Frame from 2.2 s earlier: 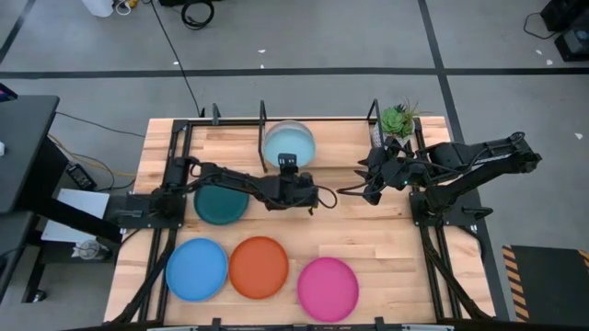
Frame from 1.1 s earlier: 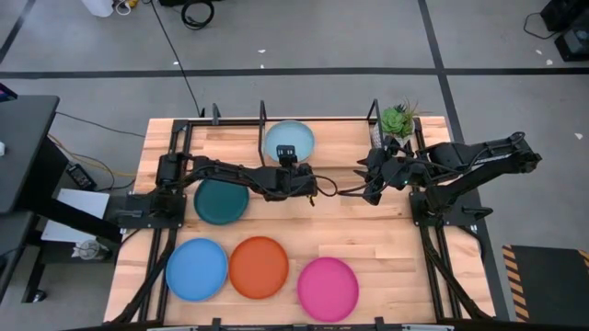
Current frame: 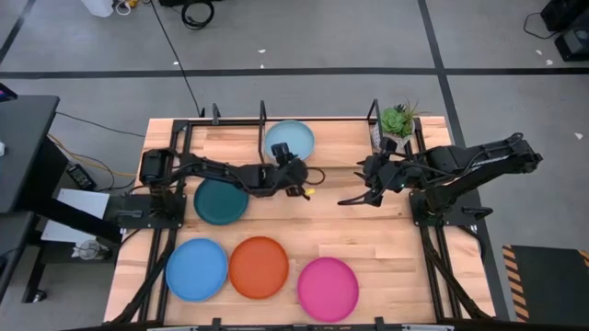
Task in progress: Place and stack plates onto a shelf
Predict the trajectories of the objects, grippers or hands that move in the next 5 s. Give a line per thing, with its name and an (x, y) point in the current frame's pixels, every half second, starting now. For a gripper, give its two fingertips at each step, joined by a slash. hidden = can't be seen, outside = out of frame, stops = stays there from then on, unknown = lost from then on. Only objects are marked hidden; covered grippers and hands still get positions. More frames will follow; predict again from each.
dark teal plate: (222, 199) (222, 199) (222, 199) (222, 199) (222, 199) (221, 198) (220, 197) (219, 196) (220, 197) (249, 206) (308, 186)
robot's left gripper: (298, 157)/(301, 166) (295, 150)/(298, 159) (303, 169)/(304, 179) (262, 223)/(262, 233) (245, 218)/(250, 227) (237, 211)/(241, 220) (228, 210)/(232, 219) (229, 213)/(232, 218) (230, 217)/(230, 217) (253, 230)/(253, 230) (301, 214)/(301, 214)
robot's right gripper: (354, 173)/(357, 165) (354, 173)/(357, 165) (355, 173)/(358, 165) (354, 173)/(357, 165) (354, 175)/(356, 166) (353, 177)/(355, 169) (354, 177)/(356, 168) (354, 177)/(356, 168) (354, 177)/(356, 168) (354, 177)/(356, 168) (361, 189)/(362, 181)

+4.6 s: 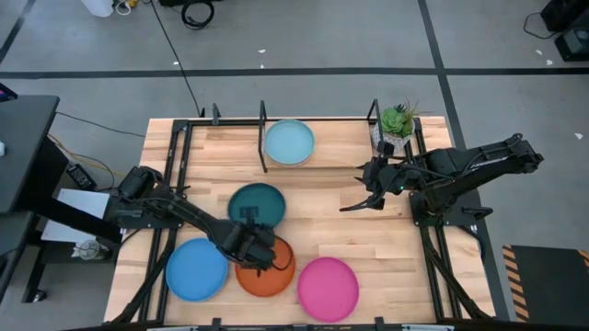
dark teal plate: (257, 209) (320, 180) (341, 155) (342, 145) stops
robot's left gripper: (260, 233)/(260, 233) (312, 203)/(312, 203) (334, 179)/(334, 179) (335, 169)/(335, 169) (335, 167)/(335, 168) (337, 164)/(336, 169) (322, 152)/(323, 157) (296, 152)/(298, 156) (304, 154)/(306, 160) (269, 220)/(270, 226) (245, 270)/(249, 274)
robot's right gripper: (355, 178)/(357, 169) (361, 192)/(363, 183) (365, 195)/(368, 187) (367, 199)/(369, 191) (368, 198)/(370, 190) (369, 196)/(371, 187) (371, 190)/(373, 182) (370, 191)/(373, 182) (370, 191)/(373, 182) (368, 179)/(371, 171) (356, 192)/(357, 183)

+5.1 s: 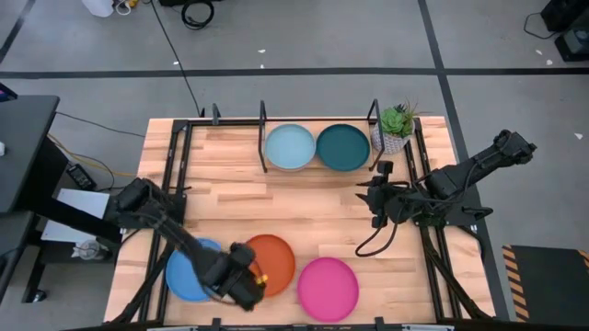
bright blue plate: (197, 269) (197, 269) (197, 269) (197, 269) (197, 268) (197, 268) (239, 229) (282, 191) (312, 171) (340, 153) (345, 151)
robot's left gripper: (240, 276)/(245, 280) (217, 300)/(222, 302) (217, 294)/(219, 296) (216, 285)/(222, 290) (213, 278)/(220, 283) (217, 281)/(218, 282) (232, 265)/(232, 265) (279, 218)/(279, 219) (305, 198)/(305, 198) (321, 171)/(321, 172) (329, 168)/(328, 168)
robot's right gripper: (356, 194)/(357, 185) (358, 200)/(358, 191) (358, 201)/(358, 192) (358, 201)/(358, 192) (358, 201)/(358, 192) (357, 202)/(358, 193) (357, 202)/(357, 193) (356, 200)/(356, 191) (355, 198)/(356, 189) (358, 187)/(360, 179) (359, 183)/(363, 175)

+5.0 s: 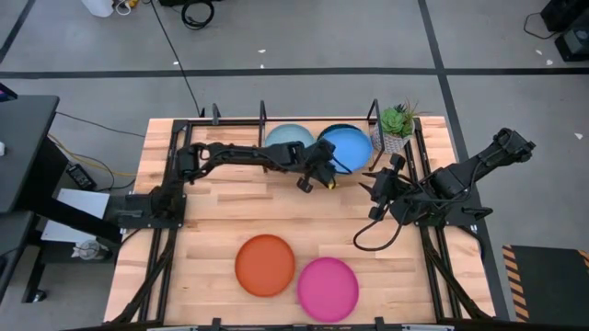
robot's left gripper: (329, 168)/(328, 168) (333, 157)/(330, 165) (331, 186)/(326, 194) (298, 237)/(293, 246) (294, 267)/(295, 278) (296, 276)/(301, 286) (285, 277)/(289, 287) (283, 277)/(287, 287) (281, 279)/(286, 288) (278, 283)/(281, 288) (278, 286)/(278, 286)

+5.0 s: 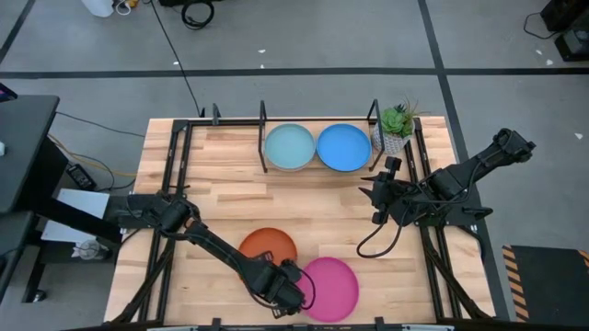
orange plate: (268, 258) (289, 232) (316, 206) (339, 173) (347, 141) (344, 147) stops
pink plate: (328, 290) (328, 290) (328, 290) (328, 290) (328, 290) (328, 290) (328, 290) (328, 290) (328, 290) (328, 283) (328, 253)
robot's left gripper: (278, 286)/(278, 286) (289, 261)/(289, 261) (300, 234)/(300, 235) (323, 197)/(323, 198) (328, 164)/(328, 164) (327, 164)/(326, 167) (325, 183)/(321, 189) (311, 248)/(308, 256) (304, 290)/(299, 297) (302, 292)/(297, 298) (299, 294)/(299, 294)
robot's right gripper: (359, 188)/(361, 179) (359, 188)/(361, 180) (363, 203)/(364, 195) (373, 201)/(374, 192) (375, 194)/(377, 185) (374, 192)/(377, 184) (375, 190)/(377, 182) (373, 197)/(375, 188) (370, 207)/(371, 198) (368, 211)/(369, 202) (368, 213)/(369, 203)

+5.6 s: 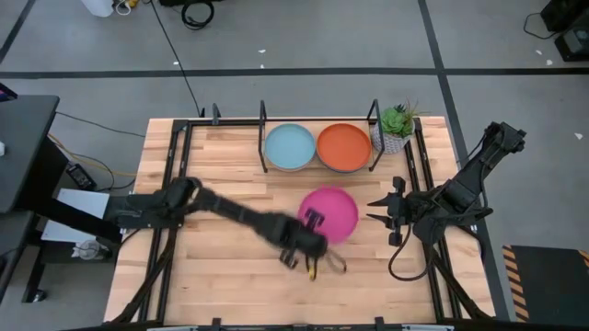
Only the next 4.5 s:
pink plate: (328, 216) (337, 179) (342, 157) (344, 149) stops
robot's left gripper: (313, 238)/(313, 238) (317, 197)/(317, 197) (324, 179)/(324, 179) (329, 165)/(329, 166) (327, 160)/(325, 163) (296, 195)/(294, 198) (275, 221)/(274, 222) (297, 217)/(297, 218) (293, 222)/(292, 222) (300, 215)/(300, 215)
robot's right gripper: (367, 215)/(367, 206) (368, 215)/(369, 206) (367, 208)/(369, 199) (363, 202)/(365, 194) (363, 205)/(365, 197) (366, 200)/(368, 193) (367, 184)/(368, 181) (365, 177)/(366, 175) stops

